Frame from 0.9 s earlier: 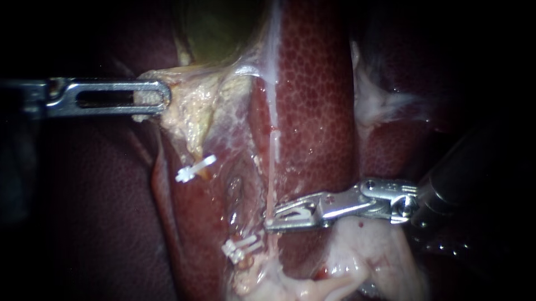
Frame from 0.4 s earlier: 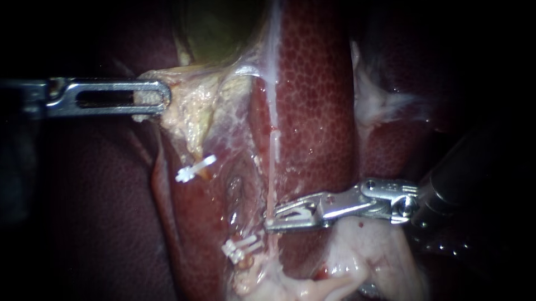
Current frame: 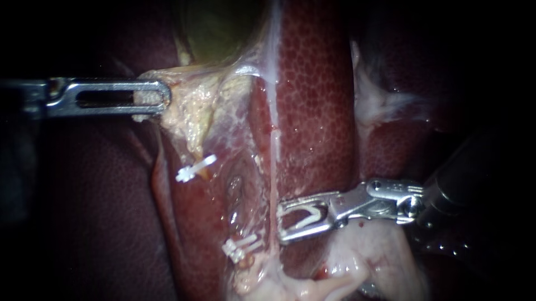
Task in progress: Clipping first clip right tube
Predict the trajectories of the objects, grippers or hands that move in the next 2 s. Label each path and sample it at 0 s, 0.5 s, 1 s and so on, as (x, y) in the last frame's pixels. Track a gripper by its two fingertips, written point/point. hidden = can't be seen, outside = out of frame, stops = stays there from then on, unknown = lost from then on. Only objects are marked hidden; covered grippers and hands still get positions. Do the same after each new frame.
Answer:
white surgical clip: (299, 218) (295, 217) (276, 216) (268, 222) (269, 226)
right gripper: (280, 240)/(278, 208) (276, 238)/(271, 202) (258, 240)/(254, 204) (250, 247)/(246, 211) (251, 249)/(247, 216)

